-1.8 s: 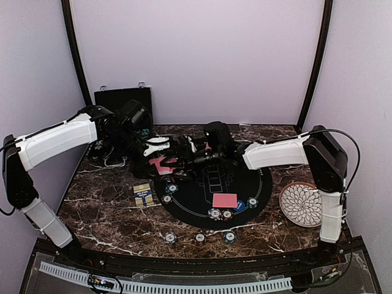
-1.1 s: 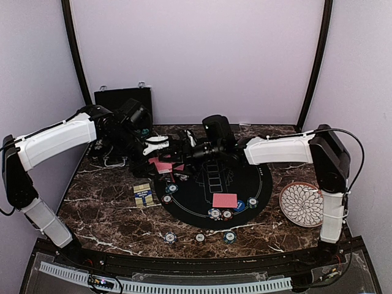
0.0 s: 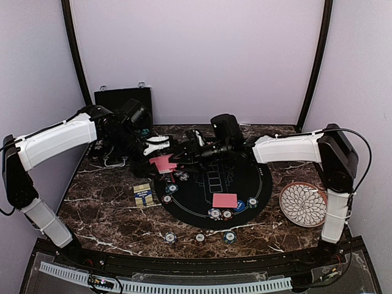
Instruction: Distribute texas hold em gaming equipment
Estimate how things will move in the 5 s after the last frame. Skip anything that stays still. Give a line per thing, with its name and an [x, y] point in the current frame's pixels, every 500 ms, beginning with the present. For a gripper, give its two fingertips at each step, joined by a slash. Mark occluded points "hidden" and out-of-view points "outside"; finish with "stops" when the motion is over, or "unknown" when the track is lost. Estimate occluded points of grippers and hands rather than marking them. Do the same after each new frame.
red-backed playing card: [164, 162] [164, 162] [164, 162] [166, 160] [172, 154] [197, 140] [212, 139] [214, 145] stops
right gripper: [168, 160]/[175, 168] [170, 157]/[175, 163] [168, 163]/[171, 168] [172, 160]/[174, 163] [181, 153]/[183, 155] [204, 139]/[206, 141] [217, 139]/[218, 141] [220, 142]/[224, 147] [223, 142]/[230, 150] [200, 165]/[206, 172] [191, 177]/[197, 184]

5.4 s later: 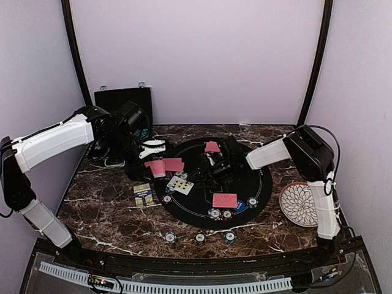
black eight playing card: [180, 185] [177, 184] [177, 184] [177, 184] [176, 186] [174, 188] [176, 189] [178, 190] [178, 193] [174, 198] [173, 200]
right gripper: [188, 178]/[195, 185] [184, 182]/[191, 186] [184, 181]/[191, 186] [184, 179]/[191, 186] [183, 181]/[190, 188] [181, 184]/[188, 191] [183, 183]/[189, 189] [184, 182]/[190, 188] [183, 185]/[188, 190] [179, 190]/[183, 195] [175, 198]/[179, 202]

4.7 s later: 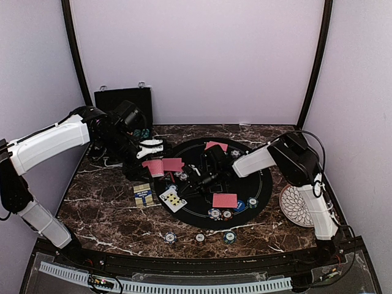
black eight playing card: [173, 200] [173, 200] [173, 200] [171, 202] [168, 207] [158, 215] [148, 222] [143, 226] stops
right gripper: [178, 192]/[182, 197] [175, 195]/[180, 199] [179, 183]/[184, 187] [176, 193]/[180, 197] [172, 199]/[176, 203] [160, 204]/[164, 208] [148, 210]/[152, 213] [150, 207]/[156, 212] [165, 185]/[174, 193] [163, 166]/[173, 176] [152, 162]/[163, 174]

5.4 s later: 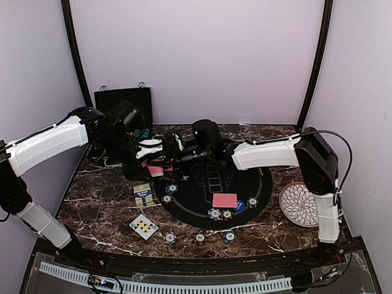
red-backed playing card: [153, 167] [154, 167] [157, 168] [159, 168] [161, 168] [165, 167] [199, 179] [220, 194] [224, 199] stops
right gripper: [147, 164]/[160, 177] [144, 167]/[154, 179] [155, 166]/[163, 177] [159, 166]/[165, 176] [163, 167]/[168, 173] [169, 166]/[171, 168] [202, 178]/[204, 180] [223, 192]/[225, 194] [231, 191]/[236, 196] [230, 181]/[238, 191] [223, 168]/[233, 182]

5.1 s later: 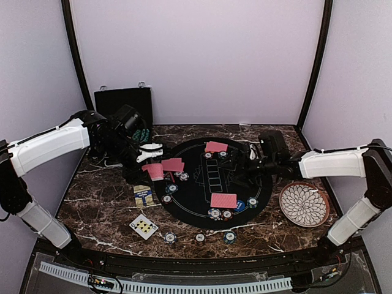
black six playing card: [154, 170] [154, 170] [154, 170] [154, 170] [155, 170] [157, 170] [159, 169] [159, 169] [160, 169] [184, 159] [218, 152]
right gripper: [221, 165]/[232, 180] [183, 161]/[196, 177] [162, 162]/[176, 177] [150, 165]/[163, 180] [148, 168]/[159, 182] [153, 169]/[163, 180] [160, 167]/[167, 175] [164, 166]/[169, 172] [165, 167]/[168, 170] [190, 157]/[191, 159] [221, 148]/[223, 150]

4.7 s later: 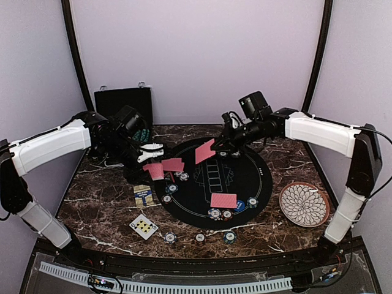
black six playing card: [205, 151] [230, 153] [232, 159] [224, 166] [214, 167] [211, 168] stops
right gripper: [211, 147]/[213, 149] [230, 149]/[232, 151] [228, 156]/[230, 157] [219, 164]/[222, 166] [209, 166]/[214, 168] [210, 155]/[217, 161] [213, 150]/[221, 159] [214, 167]/[218, 174] [206, 166]/[211, 173] [206, 163]/[211, 170] [214, 156]/[221, 164]

